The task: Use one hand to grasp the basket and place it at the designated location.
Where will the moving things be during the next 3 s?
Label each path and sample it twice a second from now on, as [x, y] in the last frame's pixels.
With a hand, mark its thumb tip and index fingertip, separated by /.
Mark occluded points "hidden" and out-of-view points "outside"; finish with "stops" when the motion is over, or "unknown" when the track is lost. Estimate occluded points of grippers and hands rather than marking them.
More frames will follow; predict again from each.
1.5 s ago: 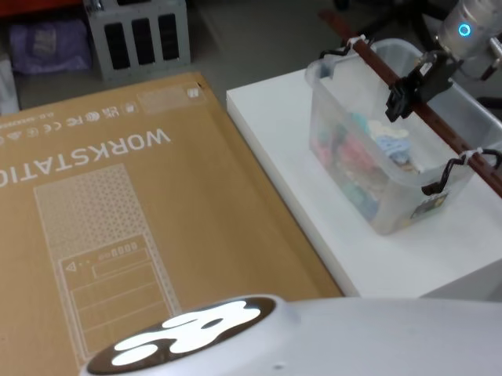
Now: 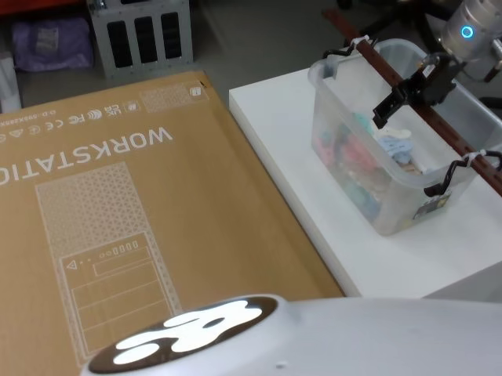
black robot hand: [416, 72]/[376, 120] [413, 73]/[373, 122] [421, 68]/[377, 116] [437, 49]/[389, 95] [458, 34]/[404, 78] [472, 26]/[414, 68] [472, 26]/[413, 69]

